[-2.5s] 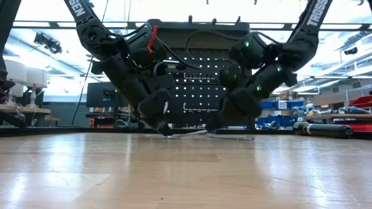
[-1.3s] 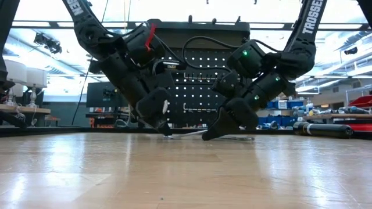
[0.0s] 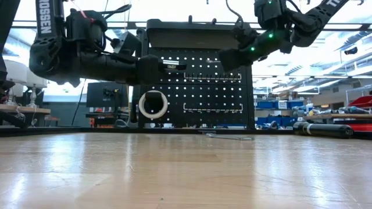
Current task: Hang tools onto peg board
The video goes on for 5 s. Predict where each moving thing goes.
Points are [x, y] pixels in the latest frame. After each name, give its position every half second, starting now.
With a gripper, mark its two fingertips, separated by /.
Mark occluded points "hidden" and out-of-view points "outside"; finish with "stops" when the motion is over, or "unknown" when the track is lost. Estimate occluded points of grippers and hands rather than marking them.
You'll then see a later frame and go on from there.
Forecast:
silver combination wrench: [217, 62] [229, 69] [231, 74] [230, 78] [231, 96] stops
robot's left gripper: [163, 76]/[163, 76] [166, 74]/[166, 74] [166, 74]/[166, 74] [166, 74]/[166, 74] [166, 77]/[166, 77] [166, 80]/[166, 80] [158, 84]/[158, 84] [143, 93]/[143, 93] stops
robot's right gripper: [224, 65]/[229, 64] [235, 68]/[241, 66] [241, 80]/[246, 79] [240, 83]/[246, 81] [233, 93]/[241, 92] [217, 97]/[224, 98] [186, 114]/[194, 115] [190, 120]/[199, 122] [199, 125]/[207, 126] [203, 128]/[203, 127] [207, 125]/[206, 125]

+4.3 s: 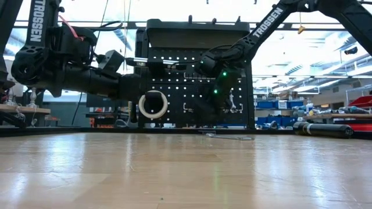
robot's left gripper: [144, 93]/[144, 93] [144, 93]/[144, 93] [144, 93]/[144, 93] [151, 90]/[151, 90] stops
robot's right gripper: [201, 126]/[203, 126] [206, 125]/[206, 125] [206, 127]/[206, 127] [205, 127]/[205, 127] [205, 126]/[205, 126] [205, 127]/[205, 127] [184, 106]/[184, 106] [192, 117]/[193, 117] [203, 122]/[203, 122] [201, 130]/[201, 130] [199, 122]/[200, 122]

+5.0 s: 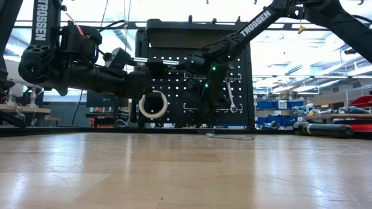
robot's right gripper: [199, 122]/[200, 122] [193, 122]/[193, 122] [201, 122]/[200, 121] [204, 122]/[204, 122] [205, 127]/[204, 127] [198, 131]/[198, 131] [190, 119]/[190, 118] [188, 117]/[188, 116] [195, 120]/[195, 120] [197, 123]/[197, 123] [197, 127]/[197, 127]

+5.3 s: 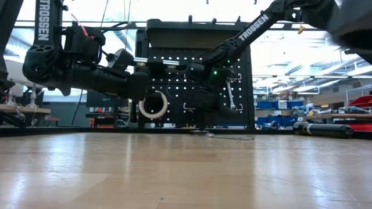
small dark metal tool: [200, 132] [209, 133] [215, 133] [216, 134] [216, 134] [212, 123] [200, 95] [202, 91] [201, 83] [197, 68] [204, 73]
robot's right gripper: [200, 131]/[200, 131] [206, 118]/[206, 118] [216, 122]/[212, 121] [215, 130]/[208, 127] [216, 136]/[211, 135] [211, 127]/[207, 125] [191, 98]/[189, 95] [196, 90]/[195, 87] [190, 82]/[189, 78] [191, 64]/[191, 59] [201, 70]/[202, 64]

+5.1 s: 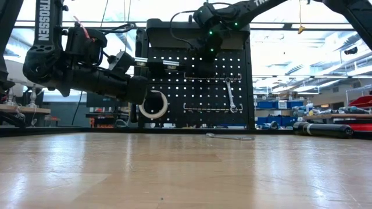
silver combination wrench: [230, 137] [230, 137] [230, 137] [230, 137] [230, 137] [230, 137] [228, 137] [224, 139] [222, 139] [214, 138] [209, 136]
robot's left gripper: [154, 95]/[154, 95] [154, 95]/[154, 95] [154, 95]/[154, 95] [157, 92]/[157, 92] [158, 89]/[158, 89] [158, 90]/[158, 90] [182, 101]/[182, 101] [200, 103]/[200, 103] [200, 131]/[200, 131] [193, 134]/[193, 134] [180, 133]/[180, 133]
robot's right gripper: [202, 72]/[202, 64] [196, 70]/[197, 60] [190, 65]/[194, 55] [199, 97]/[205, 91] [223, 126]/[228, 122] [239, 130]/[245, 129] [240, 140]/[243, 138] [245, 141]/[239, 141] [242, 116]/[236, 115] [243, 117]/[238, 116] [221, 103]/[217, 103]

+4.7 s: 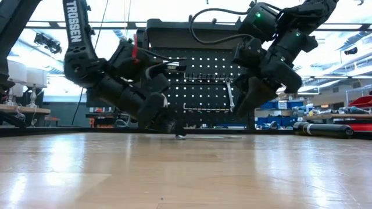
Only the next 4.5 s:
silver combination wrench: [209, 137] [210, 136] [210, 134] [210, 134] [210, 134] [213, 134] [218, 103] [231, 73] hidden hidden
robot's left gripper: [185, 134]/[185, 134] [184, 134]/[184, 134] [183, 137]/[183, 137] [183, 139]/[183, 139] [183, 138]/[183, 138] [182, 126]/[182, 126] [167, 75]/[167, 75] stops
robot's right gripper: [239, 115]/[234, 114] [221, 113]/[219, 112] [223, 115]/[221, 115] [231, 123]/[229, 124] [230, 140]/[227, 139] [232, 139]/[230, 138] [234, 105]/[234, 104] [235, 84]/[241, 82] [228, 87]/[235, 85] [227, 84]/[233, 83]

